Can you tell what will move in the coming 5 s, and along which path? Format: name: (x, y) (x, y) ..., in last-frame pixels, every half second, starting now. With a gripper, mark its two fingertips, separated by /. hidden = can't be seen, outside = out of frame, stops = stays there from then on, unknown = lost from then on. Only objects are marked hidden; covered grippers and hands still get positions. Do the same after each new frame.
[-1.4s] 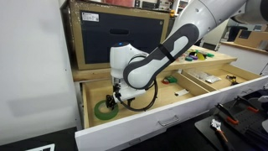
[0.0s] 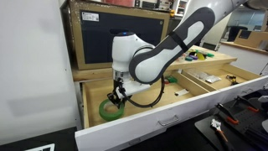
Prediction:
green tape roll: (111, 110) (125, 105) (138, 100) (149, 96) (153, 92) (158, 89) (166, 86) (177, 82) (185, 72) (190, 63) (193, 59)
gripper: (122, 105)/(118, 107) (136, 105)/(132, 107) (151, 100)/(147, 101) (160, 94)/(156, 94) (170, 88)/(166, 88) (171, 87)/(167, 87) (174, 87)/(170, 87) (189, 88)/(185, 87) (198, 76)/(194, 75) (198, 65)/(194, 64) (202, 61)/(199, 60)

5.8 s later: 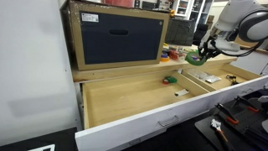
green tape roll: (196, 58) (205, 58) (207, 54) (194, 44) (186, 50) (188, 56) (187, 54) (186, 54) (185, 55) (184, 57) (183, 58)
gripper: (204, 61)/(200, 60) (213, 62)/(210, 61) (216, 57)/(212, 56) (201, 49)/(198, 48) (191, 54)/(188, 53) (195, 61)/(192, 60) (195, 58)/(192, 57) (192, 57)/(189, 56) (192, 59)/(189, 58) (191, 60)/(188, 60) (189, 62)/(186, 61)

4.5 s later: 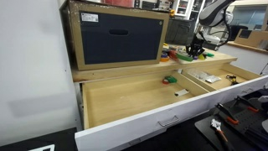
green tape roll: (184, 57) (183, 58) (184, 59) (187, 59) (188, 58) (184, 58) (180, 58) (179, 59) (182, 58) (184, 53) (190, 60)
gripper: (191, 60)/(188, 60) (189, 62)/(187, 61) (189, 62)/(187, 61) (195, 61)/(192, 61) (195, 61)/(192, 60) (193, 59)/(190, 59) (185, 58)/(183, 58) (185, 61)/(183, 61) (188, 58)/(181, 58) (194, 47)/(185, 45) (190, 44)/(181, 40)

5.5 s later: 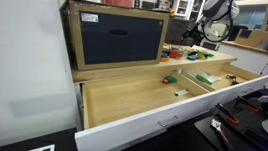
green tape roll: (204, 80) (209, 85) stops
gripper: (190, 47)/(181, 43) (194, 58)/(185, 54) (204, 69)/(195, 66) (217, 75)/(207, 73) (221, 75)/(212, 74) (218, 76)/(210, 75) (219, 81)/(213, 82) (222, 80)/(216, 83) (217, 79)/(210, 82) (214, 81)/(208, 83) (220, 82)/(214, 85)

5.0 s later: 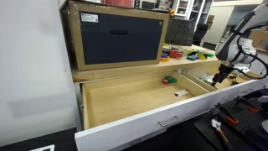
green tape roll: (209, 85) (209, 85) (210, 85) (209, 80) (208, 73) (211, 69) (204, 58) (197, 53) (193, 54) (189, 55) (188, 57)
gripper: (220, 82)/(214, 85) (216, 83)/(211, 86) (213, 84)/(210, 86) (209, 82)/(208, 83) (210, 71)/(208, 72) (216, 70)/(214, 70) (211, 59)/(208, 59) (201, 53)/(198, 52) (197, 57)/(194, 55) (196, 58)/(193, 57) (195, 58)/(192, 57)

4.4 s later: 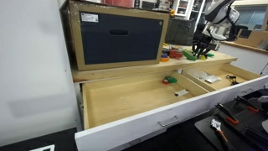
green tape roll: (190, 55) (189, 56) (188, 58) (190, 58) (188, 57) (184, 55) (181, 56) (181, 57) (180, 57) (178, 58) (178, 59)
gripper: (196, 59)/(193, 58) (195, 58)/(192, 57) (194, 61)/(191, 60) (198, 60)/(195, 60) (196, 58)/(193, 58) (191, 57)/(188, 57) (189, 58)/(186, 58) (188, 58)/(185, 58) (187, 58)/(185, 58) (185, 58)/(182, 58) (184, 60)/(181, 60)

